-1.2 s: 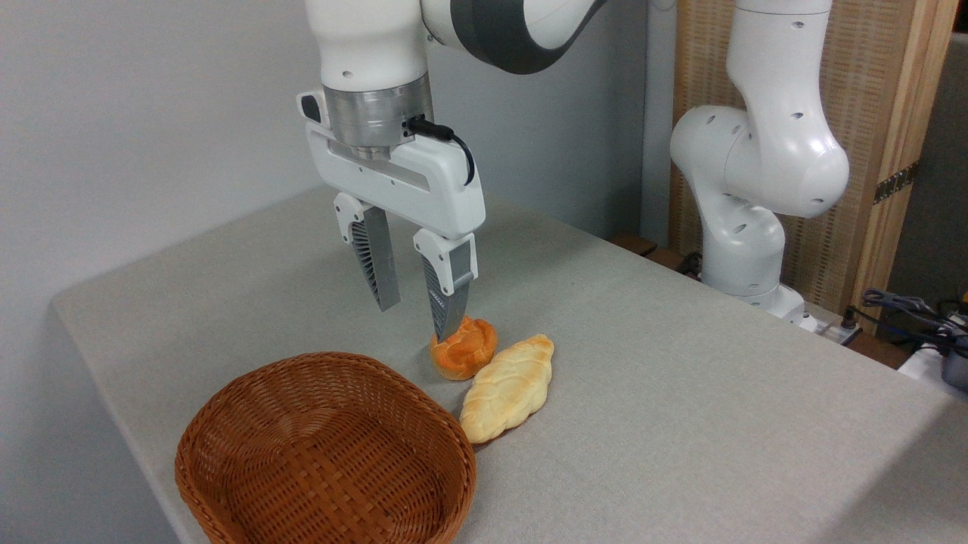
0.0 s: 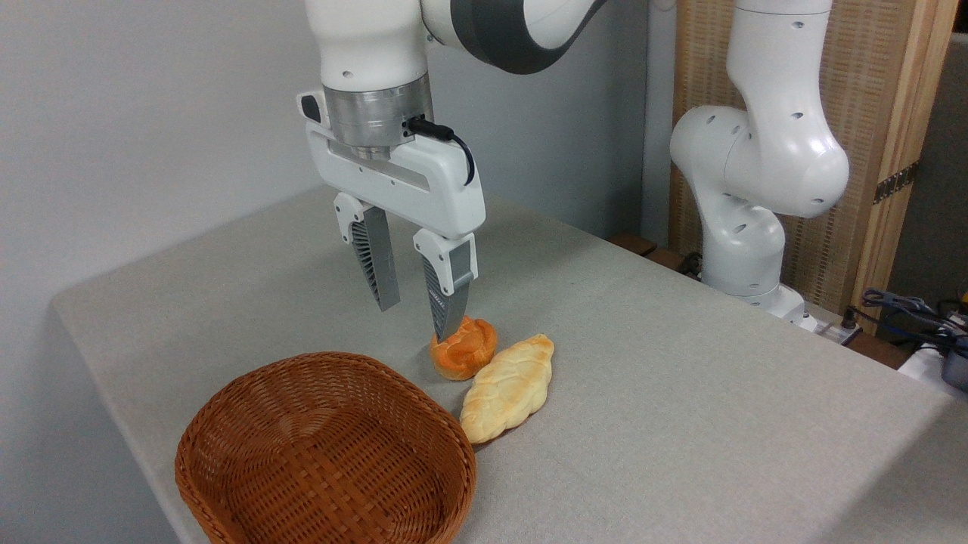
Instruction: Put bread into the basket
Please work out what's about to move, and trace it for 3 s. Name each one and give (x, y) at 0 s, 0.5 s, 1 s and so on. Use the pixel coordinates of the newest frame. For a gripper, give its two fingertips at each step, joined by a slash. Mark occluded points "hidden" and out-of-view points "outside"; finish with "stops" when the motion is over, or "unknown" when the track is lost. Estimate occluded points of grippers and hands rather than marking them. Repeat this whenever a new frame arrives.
white robot gripper with gray fingers: (386, 310)/(442, 342) (408, 319)/(452, 349) (430, 328)/(463, 357) (448, 336)/(472, 363) (452, 341)/(471, 361) (453, 343)/(464, 357) (446, 338)/(457, 352)

